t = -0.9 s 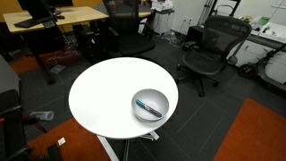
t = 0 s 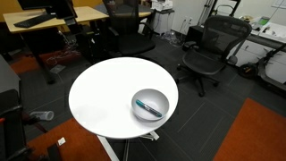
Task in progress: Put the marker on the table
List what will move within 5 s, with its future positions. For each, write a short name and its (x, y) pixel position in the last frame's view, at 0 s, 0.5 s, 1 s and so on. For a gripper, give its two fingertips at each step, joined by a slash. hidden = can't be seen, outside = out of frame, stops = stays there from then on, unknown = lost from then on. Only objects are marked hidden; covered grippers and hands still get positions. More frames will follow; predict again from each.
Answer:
gripper: (79, 32)/(75, 18) (121, 44)/(122, 29) (137, 69)/(141, 52) (142, 85)/(149, 69) (150, 95)/(157, 79) (151, 103)/(159, 88) (152, 110)/(159, 96) (152, 113)/(159, 99) (150, 116)/(157, 102) (150, 117)/(155, 107) (152, 113)/(153, 110)

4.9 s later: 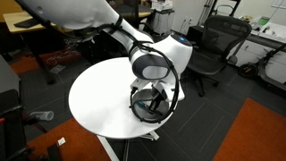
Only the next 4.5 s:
teal marker: (150, 109) (151, 101) (144, 94) (135, 87) (127, 82) (114, 93) (107, 98) (107, 98) (109, 98) (107, 102)
gripper: (151, 114)/(153, 110) (155, 107)/(156, 105) (157, 87)/(158, 85) (144, 76)/(145, 74) (131, 87)/(132, 84) (118, 97)/(120, 94) (110, 103)/(112, 100) (109, 103)/(112, 98) (108, 97)/(115, 84) (102, 84)/(110, 69)

